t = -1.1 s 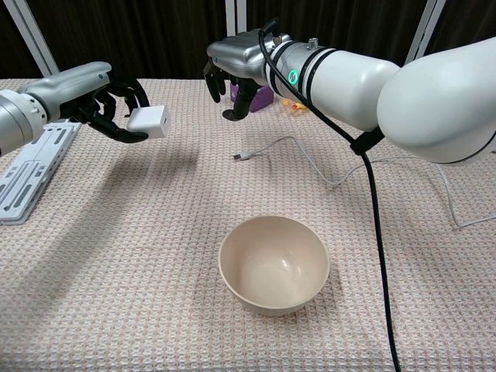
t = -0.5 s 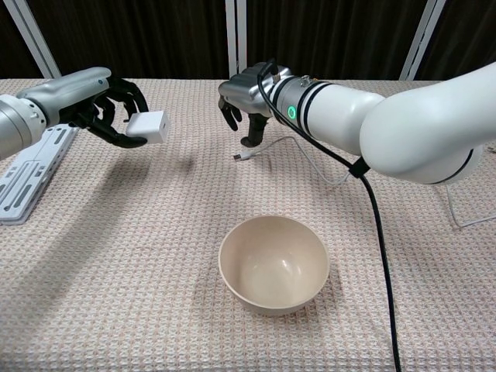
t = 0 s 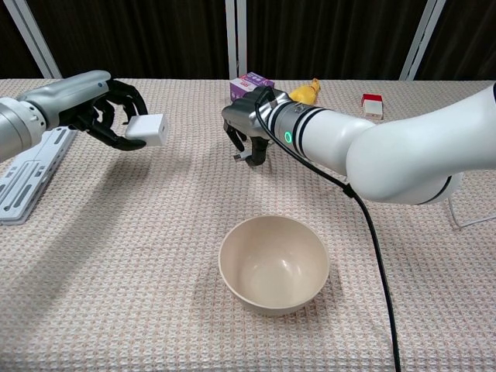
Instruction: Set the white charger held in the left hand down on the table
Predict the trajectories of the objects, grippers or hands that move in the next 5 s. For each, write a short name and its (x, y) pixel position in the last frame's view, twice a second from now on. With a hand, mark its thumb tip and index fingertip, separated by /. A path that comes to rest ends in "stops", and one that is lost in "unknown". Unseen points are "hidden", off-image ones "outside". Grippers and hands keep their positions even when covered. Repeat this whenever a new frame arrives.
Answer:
white charger: (146, 130) (144, 131) (143, 131) (142, 129) (154, 112) (177, 107) (184, 96) (187, 93) (191, 92) stops
white USB cable: (366, 164) (366, 164) (366, 164) (365, 162) (364, 160) (364, 160) (357, 160) (351, 159) (347, 158) stops
left robot hand: (143, 144)/(144, 115) (141, 144)/(142, 116) (139, 145)/(140, 117) (139, 143)/(139, 115) (152, 125)/(153, 96) (175, 119)/(175, 92) (184, 107)/(179, 83) (188, 103)/(181, 79) (192, 102)/(184, 79) stops
right robot hand: (249, 161)/(242, 151) (246, 161)/(241, 153) (247, 160)/(243, 153) (245, 152)/(240, 143) (258, 107)/(253, 98) (260, 101)/(255, 91) (245, 105)/(241, 95) (236, 99)/(232, 89) (228, 96)/(225, 86) (224, 98)/(221, 87) (221, 101)/(218, 89)

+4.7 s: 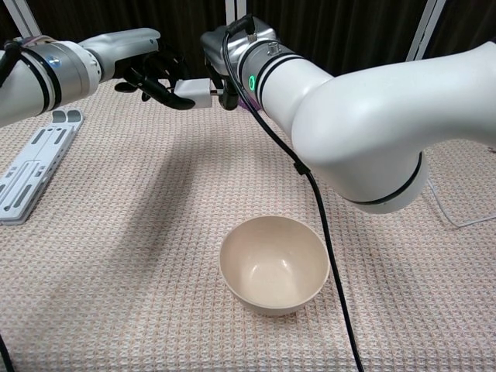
white charger: (193, 94) (193, 95) (192, 98) (190, 98) (190, 99) (192, 102) (194, 103) (188, 100) (185, 112) (186, 136) (186, 156)
left robot hand: (194, 104)/(186, 80) (194, 106)/(187, 82) (194, 109)/(188, 84) (191, 109)/(185, 84) (191, 110)/(185, 85) (193, 115)/(189, 88) (195, 115)/(191, 89) (189, 112)/(184, 86) (186, 124)/(183, 98) (184, 148)/(185, 121) (163, 156)/(168, 124)
right robot hand: (223, 100)/(220, 88) (220, 102)/(216, 90) (219, 103)/(215, 91) (225, 119)/(212, 86) (229, 108)/(226, 92) (231, 106)/(229, 95) (228, 107)/(226, 96) (243, 125)/(219, 63) (286, 141)/(254, 68) (315, 132)/(289, 52) (334, 121)/(314, 32)

